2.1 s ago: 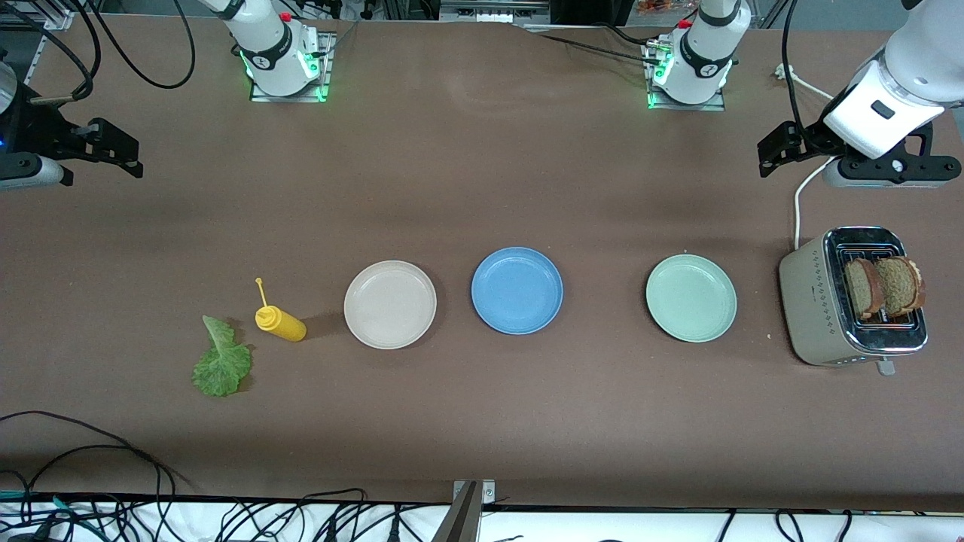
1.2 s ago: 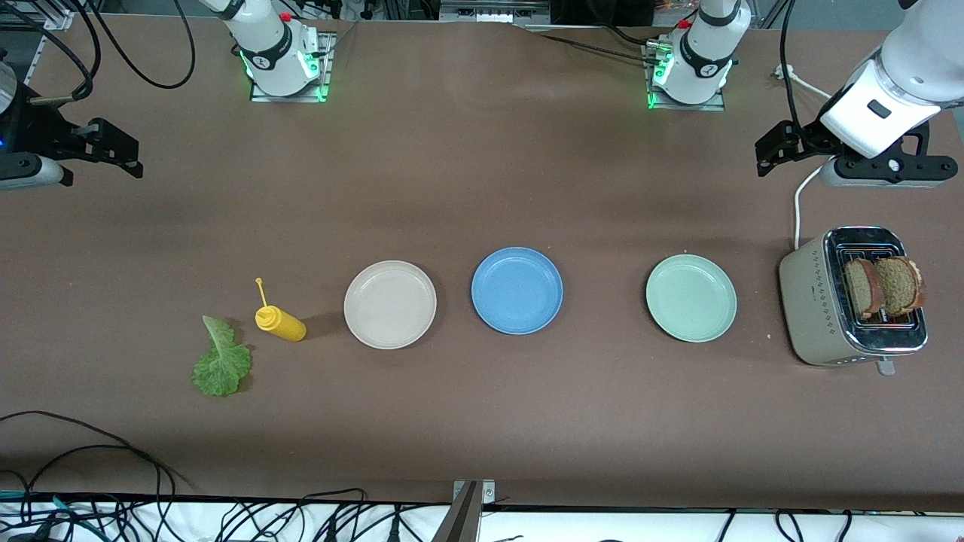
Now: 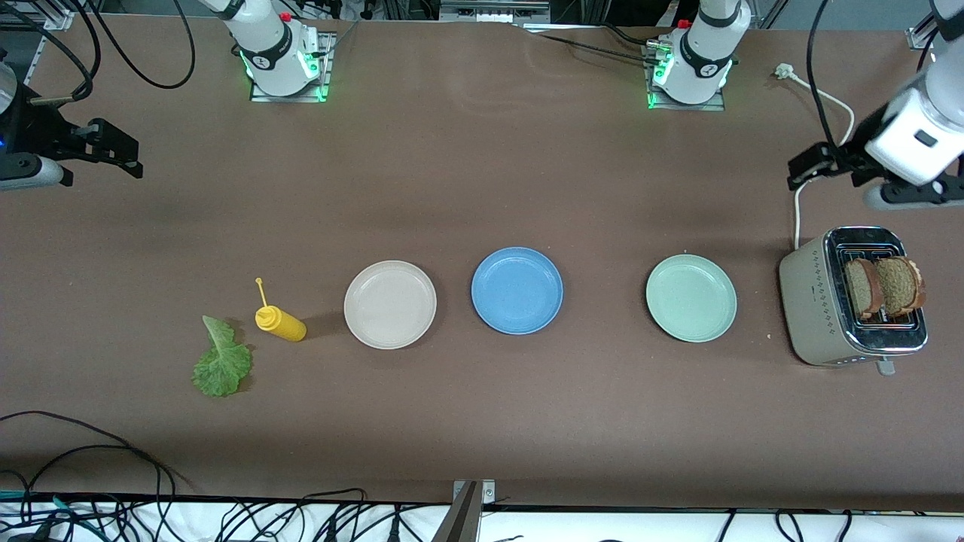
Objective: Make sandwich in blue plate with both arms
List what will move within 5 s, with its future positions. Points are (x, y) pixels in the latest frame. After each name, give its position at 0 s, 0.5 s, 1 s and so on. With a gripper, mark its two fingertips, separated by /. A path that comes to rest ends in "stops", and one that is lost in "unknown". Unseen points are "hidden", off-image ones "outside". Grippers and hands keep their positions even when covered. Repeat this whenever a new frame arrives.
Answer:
slice of brown bread: (857, 289) (857, 289) (857, 289) (857, 289) (857, 289) (862, 287) (865, 280) (806, 272) (688, 259) (605, 253) (566, 263)
robot's left gripper: (792, 184)/(852, 180) (856, 231)/(911, 219) (862, 271)/(920, 266) (841, 281)/(893, 280) (848, 280)/(883, 281) (858, 279)/(865, 279) (875, 261)/(881, 261) (837, 248)/(843, 249) (703, 239)/(708, 241) (578, 228)/(582, 230) (534, 257)/(537, 258)

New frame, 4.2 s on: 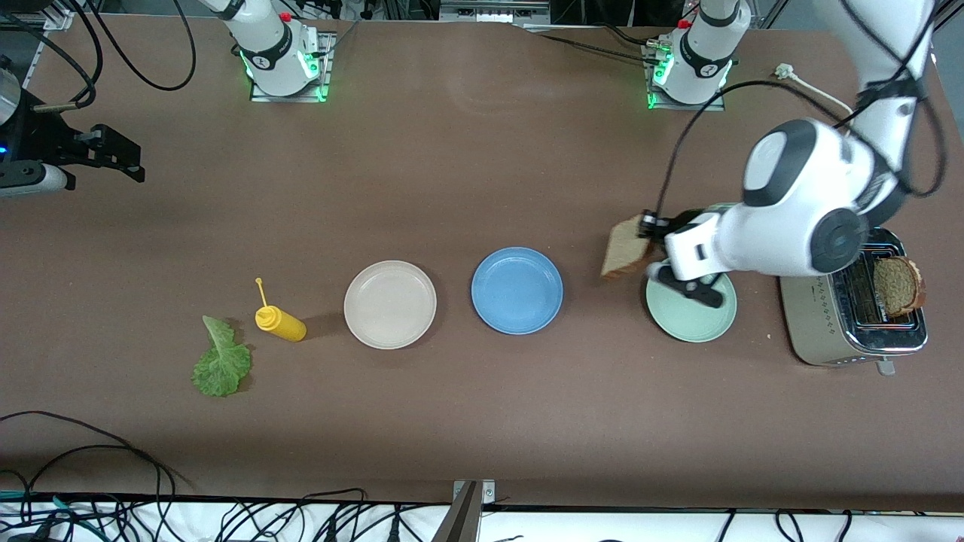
slice of brown bread: (627, 247) (587, 258) (547, 268) (509, 279) (515, 285) (521, 291) stops
robot's left gripper: (639, 231)/(643, 233) (550, 242)/(553, 244) (528, 264)/(531, 265) (519, 269)/(522, 270) (518, 272)/(533, 277) (553, 284)/(579, 298) (595, 292)/(629, 313) (674, 294)/(717, 319) (739, 242)/(798, 266) (778, 192)/(843, 210) (789, 176)/(852, 192)
robot's right gripper: (73, 187)/(137, 180) (73, 187)/(136, 180) (70, 187)/(134, 181) (63, 189)/(126, 184) (62, 188)/(125, 183) (59, 188)/(121, 184) (84, 188)/(140, 182) (94, 204)/(149, 198) (107, 236)/(161, 231) (110, 279)/(163, 273) (138, 322)/(185, 315)

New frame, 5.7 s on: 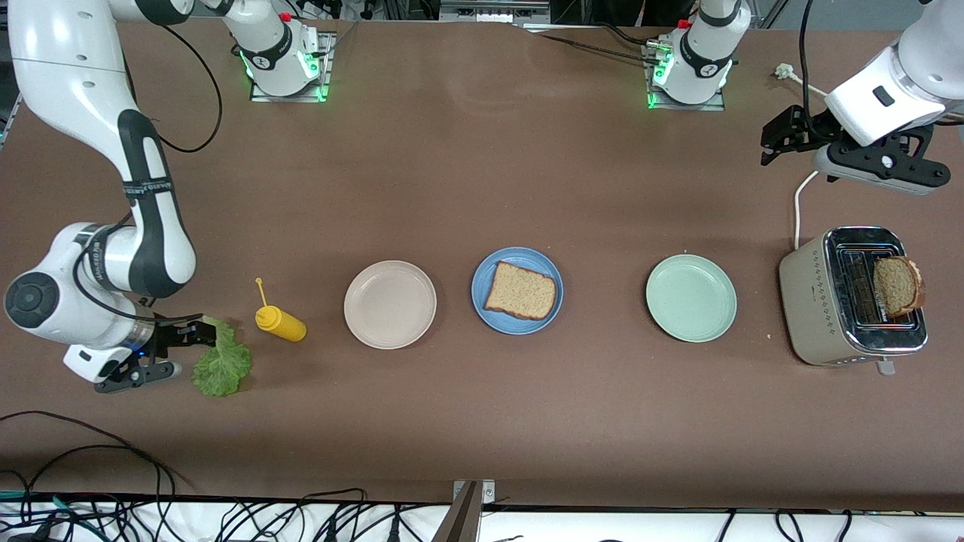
green lettuce leaf: (221, 360) (221, 360) (221, 360) (222, 360) (223, 361) (226, 358) (221, 353) (201, 330) (204, 299) (243, 272) (322, 273)
robot's right gripper: (164, 356)/(208, 345) (191, 369)/(233, 357) (188, 373)/(228, 361) (191, 375)/(230, 363) (204, 374)/(226, 367) (212, 373)/(217, 371) (206, 371)/(211, 370) (187, 350)/(192, 349) (168, 315)/(173, 313) (212, 289)/(217, 287) (299, 288)/(305, 287)

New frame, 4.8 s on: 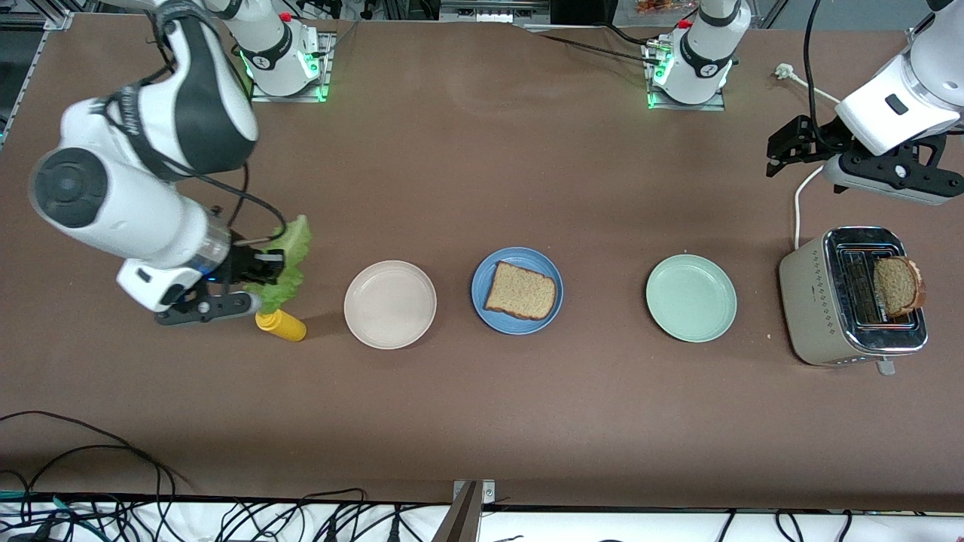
green lettuce leaf: (285, 267) (372, 281) (426, 282) (465, 285) (504, 288) (521, 292) (523, 297) (526, 303) stops
robot's right gripper: (264, 284)/(269, 283) (353, 295)/(358, 295) (405, 290)/(409, 292) (456, 280)/(460, 282) (499, 280)/(502, 283) (502, 297)/(505, 300) (508, 298)/(510, 301) (502, 291)/(518, 308) (495, 287)/(524, 313) (448, 307)/(485, 328) (397, 300)/(439, 315)

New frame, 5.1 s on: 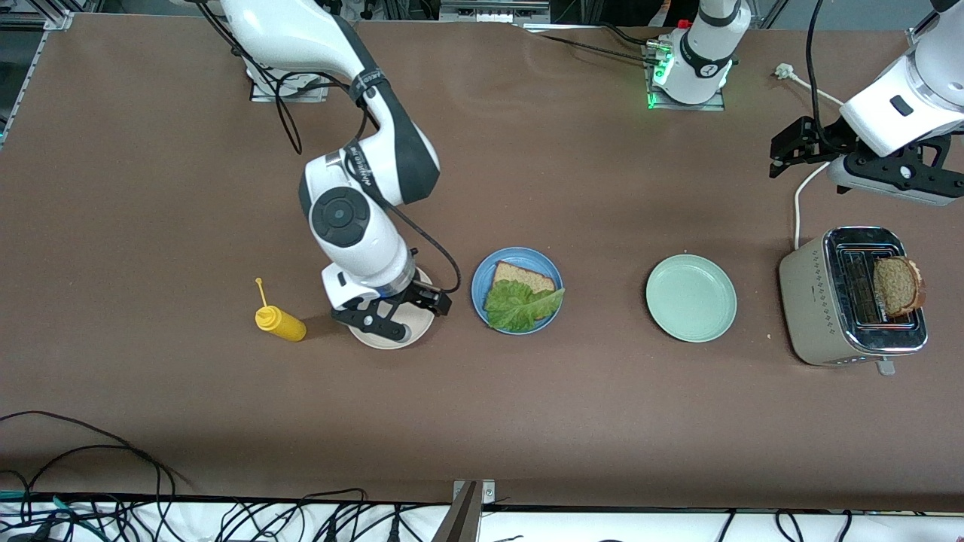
robot's right gripper: (391, 300)/(434, 315) (330, 300)/(377, 298) (257, 282)/(305, 259) (196, 275)/(234, 235) (156, 287)/(183, 241) (154, 301)/(168, 253) (190, 320)/(197, 273) (211, 324)/(215, 280) (236, 328)/(238, 285) (253, 334)/(256, 293) (264, 336)/(267, 297)

